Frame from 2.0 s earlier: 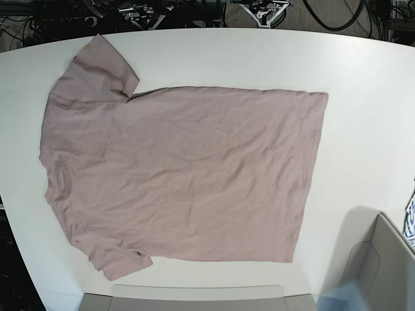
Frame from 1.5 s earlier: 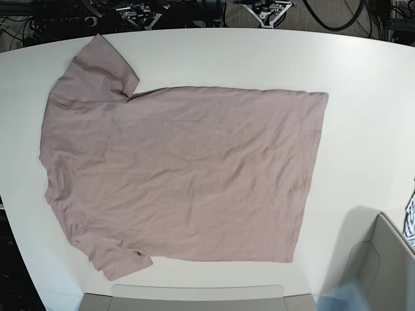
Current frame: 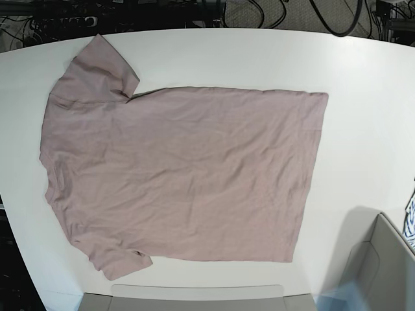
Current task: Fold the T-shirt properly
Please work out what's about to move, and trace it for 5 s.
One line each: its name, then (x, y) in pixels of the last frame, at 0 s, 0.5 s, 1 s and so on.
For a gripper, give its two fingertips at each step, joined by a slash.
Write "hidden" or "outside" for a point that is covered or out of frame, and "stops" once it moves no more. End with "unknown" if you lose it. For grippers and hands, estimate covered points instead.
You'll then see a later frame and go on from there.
dusty pink T-shirt: (176, 168) (176, 168) (176, 168) (176, 168) (176, 168) (176, 168) (176, 168) (176, 167) (177, 166) (182, 161) (194, 149)
robot's left gripper: outside (328, 7)/(327, 7) (332, 38)/(326, 38) (329, 40)/(322, 40) (329, 45)/(323, 45) (312, 79)/(303, 79) (332, 89)/(328, 93) (320, 99)/(316, 102) (317, 99)/(316, 100) (337, 74)/(336, 74) (359, 59)/(358, 59)
robot's right gripper: outside (117, 1)/(117, 1) (81, 28)/(71, 25) (74, 56)/(66, 51) (78, 68)/(71, 62) (109, 70)/(103, 65) (99, 71)/(93, 66) (102, 73)/(95, 68) (102, 72)/(102, 72) (86, 65)/(86, 65) (83, 65)/(82, 65)

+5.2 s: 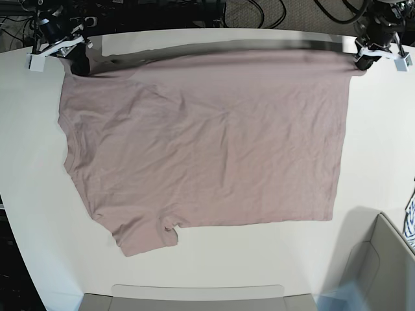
dusty pink T-shirt: (199, 144) (197, 156) (197, 162) (196, 165) (196, 165) (196, 165) (196, 165) (196, 160) (194, 154) stops
robot's left gripper: (357, 67)/(357, 67) (351, 102)/(350, 102) (345, 127)/(344, 128) (344, 142)/(343, 143) (345, 145)/(341, 150) (341, 137)/(341, 137) (315, 116)/(315, 116) (322, 90)/(322, 90) (328, 63)/(327, 63) (330, 70)/(329, 70) (309, 121)/(309, 121)
robot's right gripper: (83, 77)/(83, 76) (84, 106)/(84, 106) (86, 130)/(86, 130) (89, 152)/(89, 152) (94, 155)/(84, 154) (100, 144)/(82, 145) (84, 120)/(84, 120) (82, 104)/(82, 104) (81, 87)/(81, 87) (81, 88)/(81, 88) (82, 91)/(82, 91)

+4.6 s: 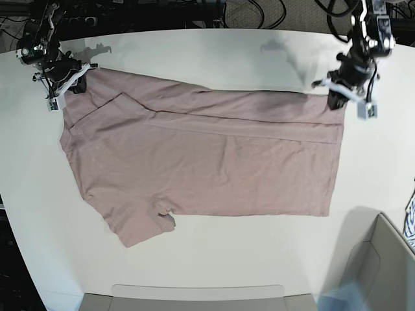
dusty pink T-shirt: (193, 152) (193, 152) (195, 151) (206, 141) (206, 132) (206, 123) (206, 115) (206, 115) (206, 115) (205, 114) (203, 111)
robot's left gripper: (323, 100)/(323, 100) (312, 115)/(312, 115) (307, 85)/(306, 85) (310, 63)/(310, 63) (320, 45)/(319, 45) (327, 38)/(327, 38) (354, 51)/(354, 50) (351, 105)/(351, 105) (337, 122)/(337, 122) (328, 118)/(327, 118) (323, 118)/(323, 118)
robot's right gripper: (82, 88)/(82, 88) (82, 91)/(82, 91) (86, 92)/(86, 92) (103, 84)/(102, 85) (95, 75)/(95, 75) (81, 73)/(81, 73) (75, 94)/(75, 95) (90, 137)/(90, 137) (108, 171)/(108, 171) (102, 135)/(102, 135) (89, 190)/(75, 194)

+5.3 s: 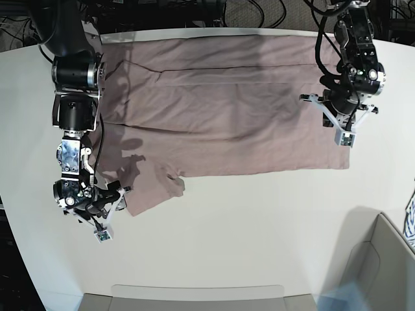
dusty pink T-shirt: (203, 111) (203, 111) (203, 111) (203, 111) (204, 116) (205, 127) (206, 137) (207, 138) (207, 128) (207, 119) (207, 114)
robot's left gripper: (323, 118)/(323, 118) (324, 123)/(324, 123) (347, 153)/(335, 151) (350, 158)/(341, 158) (343, 159)/(334, 159) (335, 159)/(334, 159) (342, 174)/(341, 174) (349, 185)/(349, 185) (354, 157)/(354, 156) (361, 140)/(360, 140) (355, 129)/(354, 129)
robot's right gripper: (119, 206)/(100, 212) (123, 198)/(107, 200) (126, 198)/(110, 199) (128, 195)/(111, 198) (128, 194)/(111, 197) (121, 196)/(118, 196) (119, 223)/(118, 223) (112, 231)/(112, 231) (114, 212)/(113, 212) (106, 183)/(106, 183) (88, 161)/(87, 162)

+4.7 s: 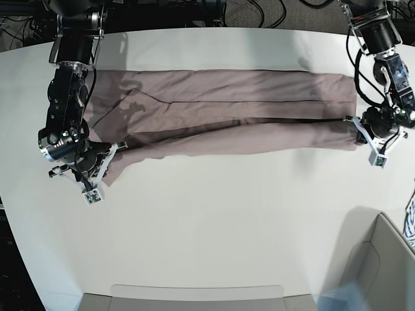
robot's left gripper: (359, 136)/(359, 136) (357, 126)/(356, 126) (355, 115)/(354, 114) (354, 109)/(353, 109) (366, 116)/(352, 109) (378, 107)/(363, 106) (375, 108)/(360, 107) (357, 102)/(342, 100) (371, 106)/(355, 103) (364, 102)/(349, 100) (346, 101)/(332, 98)
robot's right gripper: (101, 175)/(100, 175) (89, 149)/(88, 149) (89, 124)/(88, 124) (93, 109)/(92, 109) (101, 109)/(83, 116) (109, 108)/(92, 115) stops

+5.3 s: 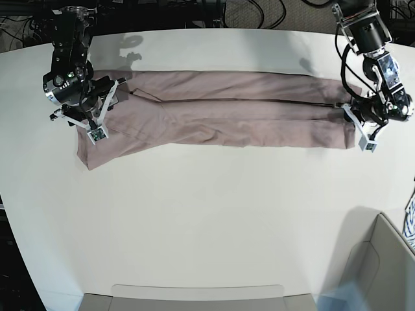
dusty pink T-shirt: (207, 113) (212, 114) (228, 112) (218, 112) (208, 112) (202, 111) (201, 111) (200, 111) (200, 111) (199, 112) (196, 114)
robot's left gripper: (328, 96)/(326, 96) (350, 101)/(348, 101) (365, 113)/(363, 113) (316, 125)/(314, 124) (278, 119)/(276, 117) (261, 112)/(260, 111) (253, 113)/(251, 111) (258, 114)/(243, 102) (263, 124)/(247, 111) (277, 102)/(277, 102) (273, 112)/(273, 112)

